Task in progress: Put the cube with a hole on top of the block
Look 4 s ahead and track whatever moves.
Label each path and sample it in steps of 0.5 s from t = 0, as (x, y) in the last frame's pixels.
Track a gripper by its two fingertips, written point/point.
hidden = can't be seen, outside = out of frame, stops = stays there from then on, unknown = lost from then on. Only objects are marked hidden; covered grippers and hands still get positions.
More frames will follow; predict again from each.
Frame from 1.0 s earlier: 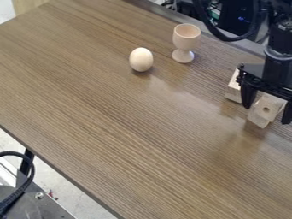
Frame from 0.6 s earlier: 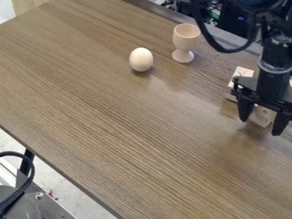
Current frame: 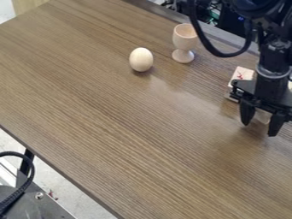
wooden cube with a hole: (266, 111) (264, 100) (276, 90) (283, 84) (288, 80) (289, 75) (287, 75) (285, 76) (284, 76)
black robot gripper: (245, 125)/(271, 136) (244, 107)/(270, 119) (255, 96)/(281, 109) (262, 91)/(289, 105) (270, 88)/(290, 101) (270, 84)/(290, 96) (266, 83)/(290, 97) (262, 84)/(290, 99) (260, 85)/(290, 100)

